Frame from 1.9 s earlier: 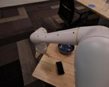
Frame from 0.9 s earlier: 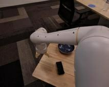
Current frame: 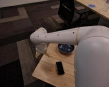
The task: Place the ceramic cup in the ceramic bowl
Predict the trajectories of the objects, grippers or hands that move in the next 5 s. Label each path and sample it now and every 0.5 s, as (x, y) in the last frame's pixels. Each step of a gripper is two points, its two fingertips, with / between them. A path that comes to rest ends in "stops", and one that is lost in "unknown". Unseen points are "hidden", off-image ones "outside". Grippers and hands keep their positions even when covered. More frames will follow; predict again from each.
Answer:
robot gripper: (36, 58)/(49, 57) (36, 58)/(49, 57) (39, 58)/(51, 58) (47, 59)/(59, 61) (58, 61)/(71, 67) (65, 62)/(77, 70) (75, 61)/(88, 69) (83, 60)/(96, 65) (89, 59)/(104, 65) (94, 63)/(108, 70) (97, 67)/(108, 74)

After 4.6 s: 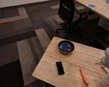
white ceramic cup: (107, 81) (107, 81) (106, 80) (106, 79) (104, 68) (101, 58) (95, 51) (84, 45) (70, 44) (64, 44) (64, 43)
robot gripper: (95, 64)/(108, 71) (97, 68)/(108, 75) (101, 72)/(108, 76) (105, 76)/(108, 76) (102, 65)/(105, 65) (98, 56)/(100, 56) (90, 50)/(93, 50) (78, 44)/(80, 44) (65, 45)/(67, 44) (59, 46)/(62, 45) (59, 43)/(61, 42)

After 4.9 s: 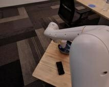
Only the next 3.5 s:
white ceramic cup: (63, 43) (64, 43) (65, 43) (66, 44) stops
robot gripper: (59, 43)/(61, 42) (60, 43)/(62, 43) (60, 44)/(62, 43) (62, 44)/(64, 43) (63, 45)/(65, 44) (63, 45)/(65, 44) (62, 45)/(64, 44) (62, 46)/(64, 44)

